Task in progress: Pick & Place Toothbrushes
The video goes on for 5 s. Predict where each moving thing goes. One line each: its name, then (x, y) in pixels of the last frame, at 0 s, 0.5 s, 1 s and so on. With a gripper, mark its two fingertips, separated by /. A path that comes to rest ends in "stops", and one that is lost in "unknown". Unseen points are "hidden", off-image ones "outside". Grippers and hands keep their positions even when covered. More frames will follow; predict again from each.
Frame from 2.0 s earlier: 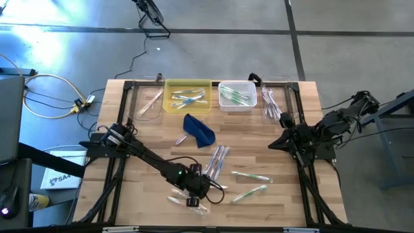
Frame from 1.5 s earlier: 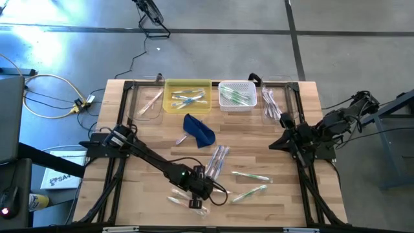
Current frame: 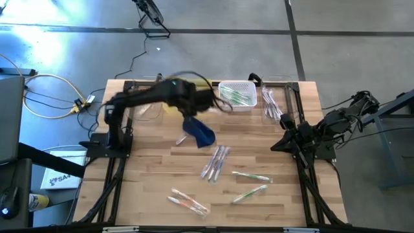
wrapped orange toothbrush: (204, 105) (164, 93) (154, 95) (149, 91) (151, 98) (152, 100) (153, 102) stops
robot's left gripper: (191, 110)/(191, 110) (159, 98)/(159, 98) (146, 100)/(146, 100) (145, 96)/(145, 96) (145, 101)/(145, 101) (146, 100)/(146, 100) (146, 100)/(149, 101) (147, 98)/(150, 99) (147, 97)/(150, 98) (157, 96)/(160, 99) (176, 107)/(178, 111)
robot's right gripper: (271, 149)/(271, 149) (271, 149)/(271, 149) (269, 145)/(269, 145) (267, 143)/(267, 143) (266, 139)/(266, 139) (264, 141)/(264, 141) (264, 141)/(264, 141) (264, 141)/(264, 141) (264, 141)/(264, 141) (264, 141)/(264, 141) (260, 143)/(260, 143)

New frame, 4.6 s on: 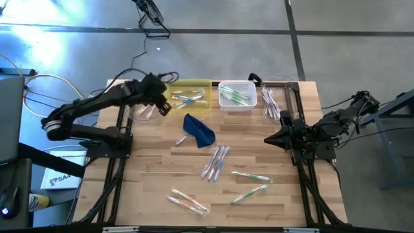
robot's left gripper: (164, 97)/(166, 100) (178, 111)/(180, 116) (190, 140)/(191, 145) (190, 154)/(190, 159) stops
robot's right gripper: (264, 141)/(264, 141) (258, 145)/(258, 144) (248, 154)/(247, 154) (242, 160)/(242, 160) (254, 158)/(254, 158) (256, 166)/(258, 161) (257, 175)/(259, 167) (256, 179)/(258, 172) stops

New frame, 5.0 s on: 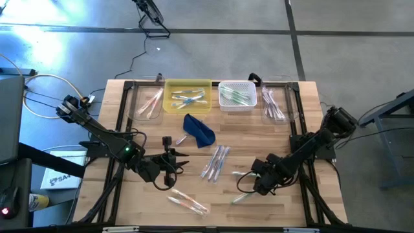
wrapped green toothbrush: (252, 176) (254, 171) (252, 170) (246, 144) (241, 118) (235, 91) (235, 90) (235, 88) (235, 93) stops
robot's left gripper: (189, 155)/(189, 160) (189, 155)/(189, 160) (189, 155)/(189, 160) (189, 155)/(189, 160) (191, 150)/(191, 155) (195, 136)/(196, 141) (196, 132)/(197, 137) stops
robot's right gripper: (257, 178)/(260, 172) (258, 175)/(259, 173) (257, 175)/(257, 174) (242, 147)/(243, 147) (235, 120)/(235, 119) (239, 99)/(240, 98) (237, 96)/(237, 96) (240, 92)/(241, 92) (240, 95)/(244, 90) (233, 99)/(236, 94) (229, 116)/(230, 112)

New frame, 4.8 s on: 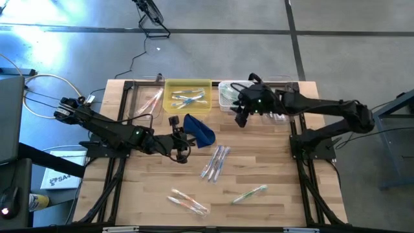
robot's left gripper: (196, 132)/(197, 137) (196, 132)/(197, 137) (198, 142)/(198, 147) (198, 150)/(199, 155) (201, 152)/(202, 156) (206, 159)/(208, 163) (202, 160)/(204, 164) (202, 160)/(204, 164) (206, 159)/(210, 165) (214, 163)/(216, 166) (210, 157)/(211, 159)
robot's right gripper: (230, 108)/(233, 104) (227, 123)/(228, 120) (227, 145)/(228, 141) (231, 156)/(231, 152) (232, 157)/(232, 153) (234, 157)/(235, 153) (236, 156)/(236, 152) (236, 156)/(237, 152) (237, 156)/(238, 152) (240, 162)/(241, 158) (244, 165)/(244, 161)

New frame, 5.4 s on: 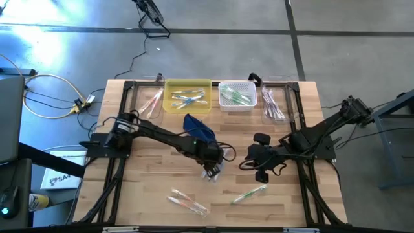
wrapped blue toothbrush: (211, 161) (211, 160) (211, 159) (210, 156) (209, 154) (206, 148) (197, 119) (189, 94) (187, 90) (188, 94) (188, 94)
robot's left gripper: (208, 159)/(211, 163) (207, 157)/(211, 163) (204, 154)/(208, 160) (204, 154)/(207, 159) (206, 158)/(206, 159) (208, 151)/(208, 151) (195, 121)/(195, 122) (181, 94)/(181, 95) (186, 92)/(186, 92) (186, 93)/(187, 96) (185, 91)/(188, 97)
robot's right gripper: (246, 164)/(246, 159) (247, 163)/(247, 159) (247, 163)/(247, 159) (247, 163)/(247, 159) (247, 163)/(247, 159) (249, 166)/(249, 161) (244, 160)/(245, 155) (238, 155)/(239, 151) stops

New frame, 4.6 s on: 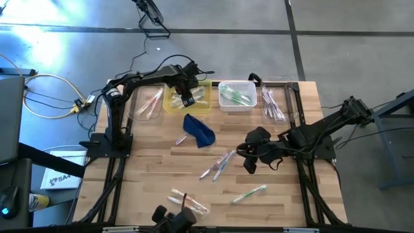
robot's left gripper: (185, 93)/(187, 97) (186, 91)/(188, 97) (187, 93)/(189, 99) (191, 86)/(194, 92) (209, 95)/(209, 103) (208, 111)/(206, 121) (204, 123)/(202, 133) (204, 137)/(201, 147) stops
robot's right gripper: (237, 152)/(239, 148) (237, 152)/(239, 148) (237, 152)/(239, 148) (237, 152)/(239, 148) (237, 152)/(239, 148) (237, 150)/(238, 147) (237, 148)/(238, 145) (241, 161)/(241, 157) (250, 170)/(250, 166) (260, 185)/(259, 180) (260, 190)/(259, 186)

